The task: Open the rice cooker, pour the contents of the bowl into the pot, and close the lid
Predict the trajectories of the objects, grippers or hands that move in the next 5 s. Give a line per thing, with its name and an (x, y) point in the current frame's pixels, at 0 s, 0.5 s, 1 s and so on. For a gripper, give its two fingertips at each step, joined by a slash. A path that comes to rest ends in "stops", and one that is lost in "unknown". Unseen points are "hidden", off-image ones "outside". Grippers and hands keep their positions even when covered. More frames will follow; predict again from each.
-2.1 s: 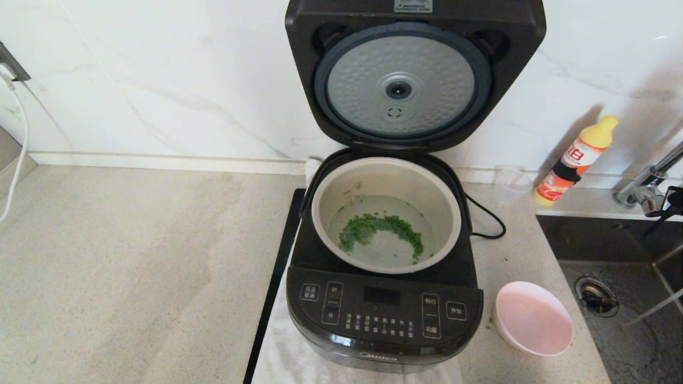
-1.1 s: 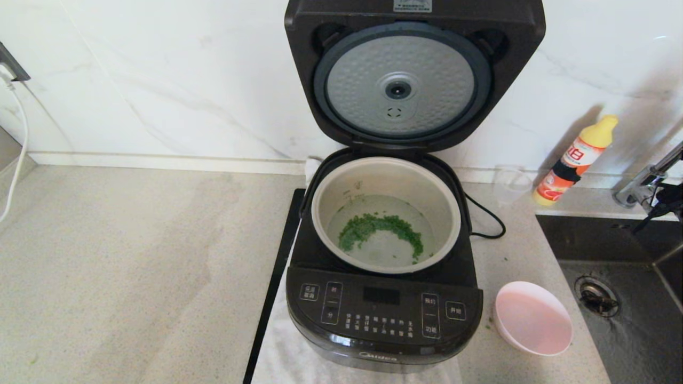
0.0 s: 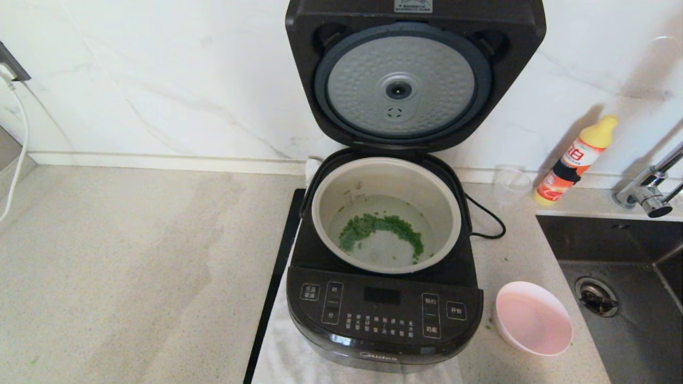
rice cooker lid: (409, 66) (409, 66) (409, 66) (409, 66) (409, 66) (409, 69) (408, 87) (406, 117) (399, 167) (393, 195) (391, 202)
robot's right gripper: outside (677, 105)/(678, 105) (642, 4)/(643, 5) outside outside outside (493, 29)/(493, 30) (472, 86)/(472, 87) (460, 138)/(461, 139) (452, 185)/(452, 186) (446, 201)/(447, 201)

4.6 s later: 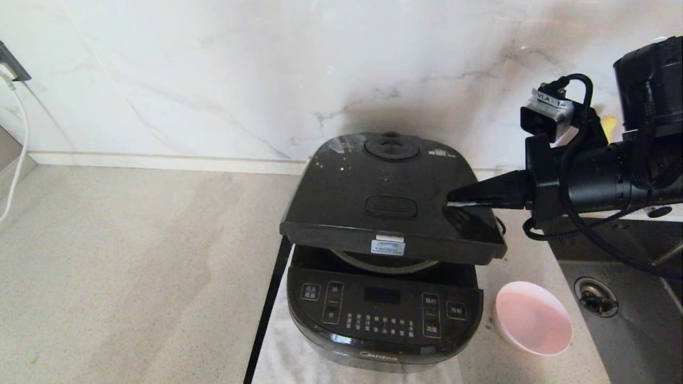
rice cooker lid: (392, 199) (391, 203) (389, 207) (388, 210) stops
robot's left gripper: outside outside (255, 87)/(256, 86) (308, 149)/(308, 148) (324, 169)/(324, 168) (326, 179)/(326, 179) (327, 193)/(327, 193) (315, 161)/(315, 160) (262, 77)/(263, 76) (90, 118)/(91, 118) outside
robot's right gripper: (450, 189)/(451, 190) (444, 203)/(445, 204) (437, 210)/(437, 210) (435, 223)/(435, 223) (428, 233)/(428, 233) (426, 239)/(426, 240) (422, 246)/(422, 246) (439, 208)/(440, 209) (494, 152)/(494, 152) (579, 173)/(580, 174) (622, 207)/(623, 207)

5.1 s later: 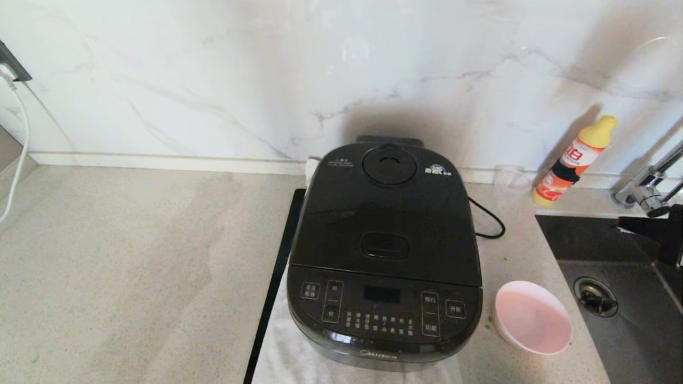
robot's right gripper: (623, 211)/(624, 211) (619, 240)/(620, 240) (611, 275)/(612, 274) (598, 346)/(599, 345) (538, 340)/(539, 339) (494, 342)/(495, 341) (467, 325)/(468, 325) (463, 296)/(463, 296) (456, 279)/(457, 279) (453, 281)/(454, 281) (450, 292)/(451, 291)

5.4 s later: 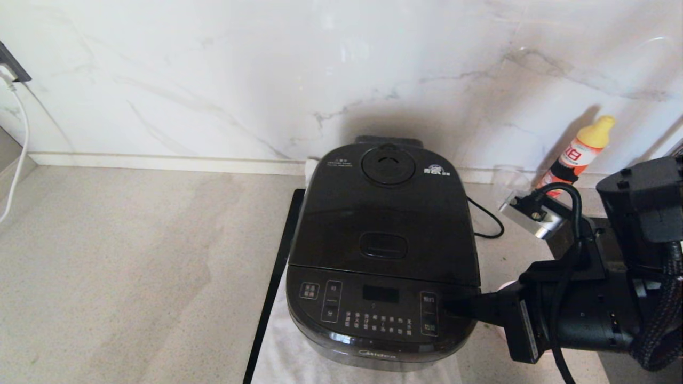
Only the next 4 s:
robot's right gripper: (446, 304)/(447, 304) (442, 313)/(443, 312) (438, 310)/(439, 309) (439, 309)/(440, 309) (449, 284)/(449, 283) (503, 179)/(503, 179) (681, 159)/(682, 159) outside outside

